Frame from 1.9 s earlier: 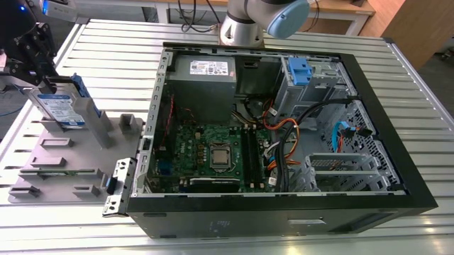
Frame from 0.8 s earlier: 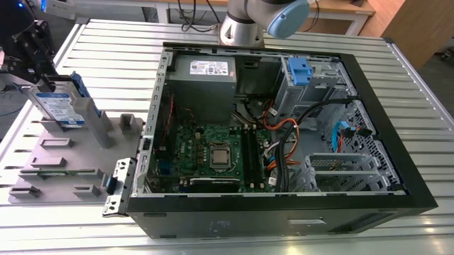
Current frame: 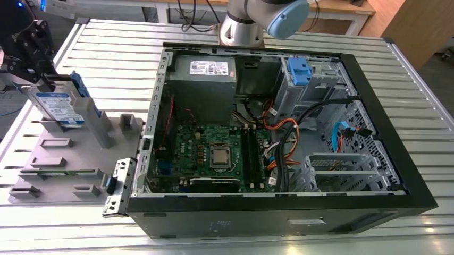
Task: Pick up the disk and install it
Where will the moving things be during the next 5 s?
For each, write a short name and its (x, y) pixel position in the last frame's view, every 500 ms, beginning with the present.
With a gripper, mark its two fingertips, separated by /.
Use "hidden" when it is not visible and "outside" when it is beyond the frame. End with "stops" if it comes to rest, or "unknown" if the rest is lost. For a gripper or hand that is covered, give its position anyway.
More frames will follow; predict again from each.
hard disk in blue caddy: (60, 102) (60, 102) (60, 102) (60, 101) (59, 101) (59, 99) (58, 97) (57, 96) (56, 94) (53, 90) (51, 87)
gripper: (58, 89)/(53, 98) (57, 89)/(52, 98) (57, 88)/(52, 98) (57, 88)/(52, 98) (57, 88)/(52, 98) (57, 88)/(51, 97) (55, 85)/(49, 94) (53, 82)/(48, 92) (51, 80)/(45, 89) (48, 76)/(43, 85) (45, 72)/(39, 81)

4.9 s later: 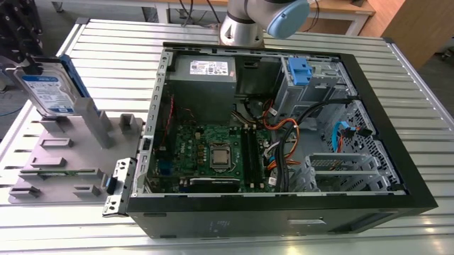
hard disk in blue caddy: (52, 88) (50, 85) (49, 82) (48, 81) (48, 81) (46, 78) (44, 74) (42, 71) (42, 71) (40, 69) (38, 66)
gripper: (46, 73)/(40, 82) (43, 68)/(37, 78) (41, 65)/(34, 75) (40, 64)/(33, 74) (40, 64)/(33, 73) (38, 61)/(31, 71) (35, 57)/(28, 67) (32, 54)/(26, 63) (32, 53)/(25, 63) (31, 51)/(24, 61) (28, 48)/(21, 58)

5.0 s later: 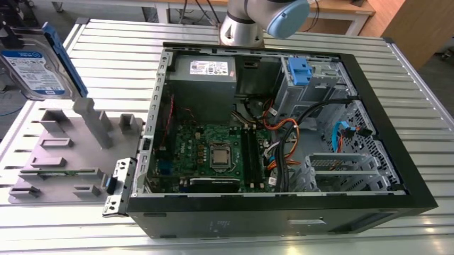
hard disk in blue caddy: (38, 66) (38, 66) (38, 66) (37, 65) (35, 62) (32, 57) (29, 53) (26, 48) (23, 44) (21, 38) (18, 33)
gripper: (28, 48)/(21, 58) (28, 48)/(21, 57) (28, 48)/(21, 57) (28, 47)/(21, 57) (25, 44)/(18, 53) (22, 39)/(14, 49) (19, 35)/(11, 44) (15, 29)/(6, 38) (10, 22)/(1, 31) (5, 14)/outside outside

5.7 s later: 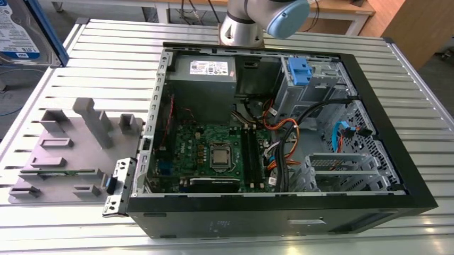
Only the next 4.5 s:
hard disk in blue caddy: (14, 25) (11, 19) (9, 15) (7, 12) (9, 12) (11, 12) (15, 12) (21, 13) (30, 13) (35, 13)

